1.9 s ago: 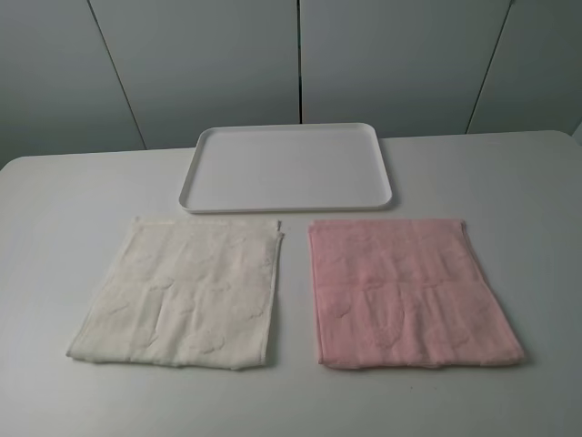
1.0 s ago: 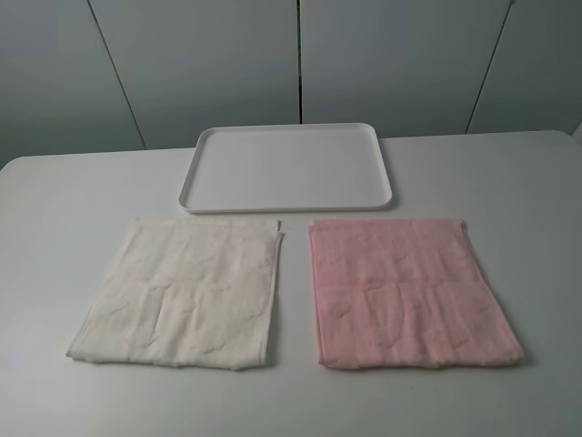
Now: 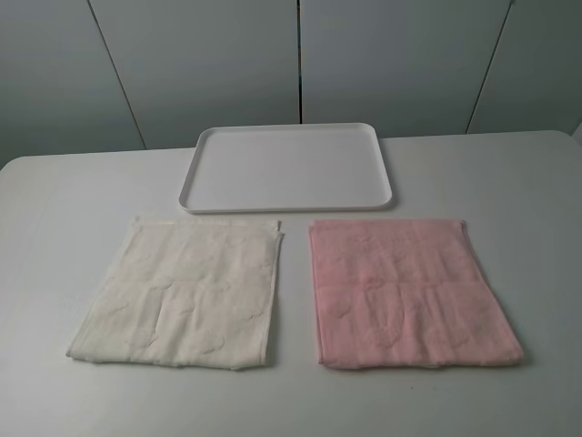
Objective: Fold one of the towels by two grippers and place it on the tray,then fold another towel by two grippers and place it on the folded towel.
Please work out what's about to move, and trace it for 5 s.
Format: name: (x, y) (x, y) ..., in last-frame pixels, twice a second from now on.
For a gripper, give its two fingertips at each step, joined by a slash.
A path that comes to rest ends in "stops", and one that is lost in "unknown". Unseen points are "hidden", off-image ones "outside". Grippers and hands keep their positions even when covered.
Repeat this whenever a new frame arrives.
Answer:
left gripper: outside outside outside outside outside (223, 226)/(232, 217) (305, 331)/(303, 315) (319, 365)/(314, 337) (323, 374)/(318, 342) (329, 382)/(324, 348) (333, 387)/(328, 352)
right gripper: outside outside outside outside outside (556, 203)/(567, 220) (567, 233)/(578, 246) outside outside outside (549, 280)/(573, 369)

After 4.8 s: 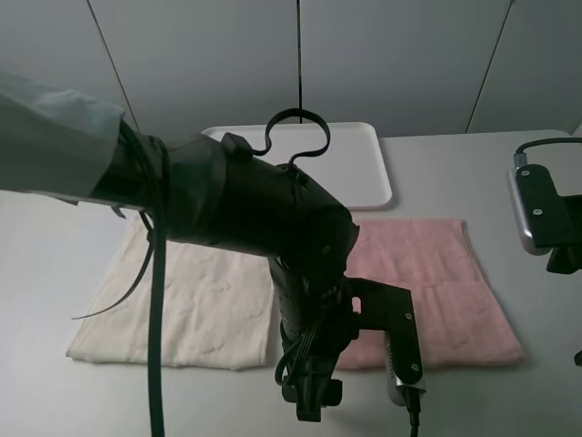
left gripper: (333, 387)/(327, 351) (334, 388)/(329, 353) (335, 389)/(330, 354) (336, 390)/(332, 355) (336, 390)/(332, 355) (336, 390)/(332, 355) (335, 389)/(332, 355) (336, 385)/(333, 354) (339, 377)/(336, 351) (343, 368)/(339, 347) (341, 355)/(339, 345)
right gripper: (549, 269)/(576, 360) (549, 291)/(570, 378) (548, 313)/(565, 397) (547, 334)/(559, 415) (534, 334)/(545, 412) (518, 348)/(534, 423) (502, 343)/(511, 381) (491, 340)/(495, 351) stops

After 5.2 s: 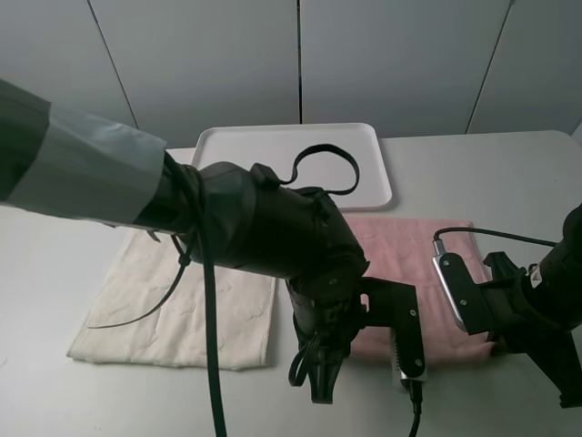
pink towel: (408, 291) (408, 290) (409, 277) (408, 265) (407, 253) (406, 241) (406, 241) (407, 248) stops
left gripper: (340, 350)/(339, 344) (338, 341)/(337, 336) (337, 302)/(337, 298) (341, 277)/(342, 272) (346, 254)/(350, 248) (352, 231)/(357, 225) (353, 227)/(360, 211) (346, 228)/(342, 202) (334, 230)/(293, 208) (329, 239)/(285, 220) (325, 254)/(280, 235)
right gripper: (490, 340)/(494, 351) (490, 340)/(493, 350) (488, 325)/(487, 332) (474, 298)/(474, 305) (458, 269)/(460, 277) (442, 240)/(445, 249) (439, 219)/(446, 240) (441, 213)/(467, 237) (443, 232)/(512, 227) (468, 223)/(541, 226) (462, 238)/(533, 239)

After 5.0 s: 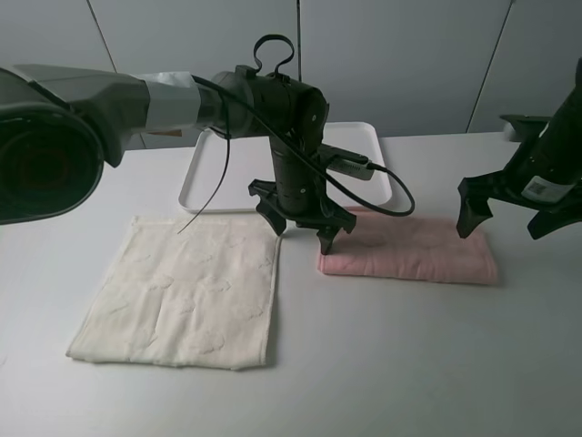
pink towel: (407, 248) (407, 248) (407, 248) (407, 248) (407, 247) (407, 247) (407, 247) (407, 247) (407, 247) (405, 244) (387, 242)
right gripper: (463, 238)/(534, 239) (455, 248)/(522, 248) (457, 258)/(523, 255) (460, 261)/(514, 259) (459, 259)/(506, 259) (456, 257)/(503, 259) (457, 257)/(495, 258) (458, 257)/(491, 257) (461, 255)/(480, 251) (459, 242)/(472, 236) (421, 231)/(431, 230)

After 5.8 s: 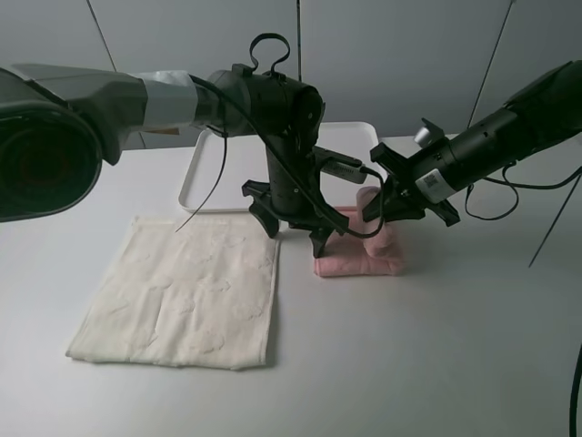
pink towel: (361, 239) (355, 238) (349, 238) (345, 235) (345, 235) (345, 236) (342, 236) (339, 237) (335, 238) (327, 206) (311, 158)
left gripper: (316, 257)/(273, 238) (315, 255)/(271, 239) (319, 217)/(274, 205) (319, 183)/(274, 175) (308, 172)/(264, 167) (304, 169)/(261, 165) (307, 168)/(265, 165) (308, 168)/(266, 164) (309, 168)/(268, 163) (293, 147)/(252, 143) (260, 123)/(219, 121)
right gripper: (364, 214)/(367, 220) (352, 215)/(357, 222) (348, 215)/(352, 221) (334, 201)/(344, 214) (340, 188)/(358, 209) (363, 201)/(387, 222) (373, 219)/(394, 236) (364, 224)/(380, 236) (355, 229)/(365, 237) (344, 193)/(352, 199) (325, 138)/(334, 145)

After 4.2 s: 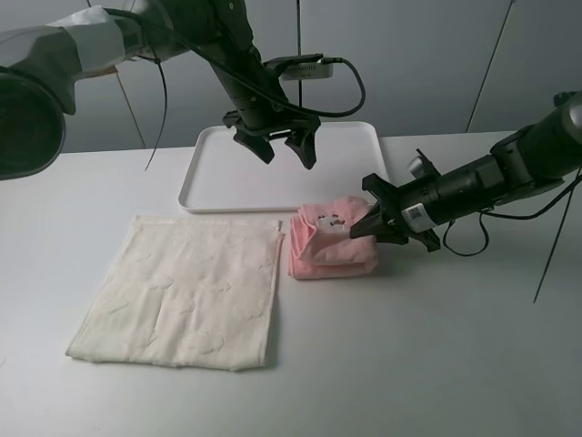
pink towel: (333, 239) (321, 176) (298, 150) (271, 133) (274, 157) stops
left gripper: (309, 168)/(268, 163) (277, 127)/(236, 124) (243, 130)/(202, 128) (208, 143)/(168, 142) (190, 149)/(150, 149) (191, 150)/(151, 150) (171, 149)/(130, 143) (94, 197)/(67, 193) (57, 280)/(36, 260) (45, 350)/(31, 312) (58, 369)/(55, 331)
right gripper: (351, 231)/(358, 237) (337, 158)/(345, 164) (312, 132)/(322, 138) (286, 118)/(295, 123) (286, 146)/(294, 151) (277, 130)/(307, 153) (334, 101)/(380, 107) (357, 148)/(409, 137) (314, 226)/(335, 239) (269, 301)/(265, 338) (256, 332)/(251, 369)

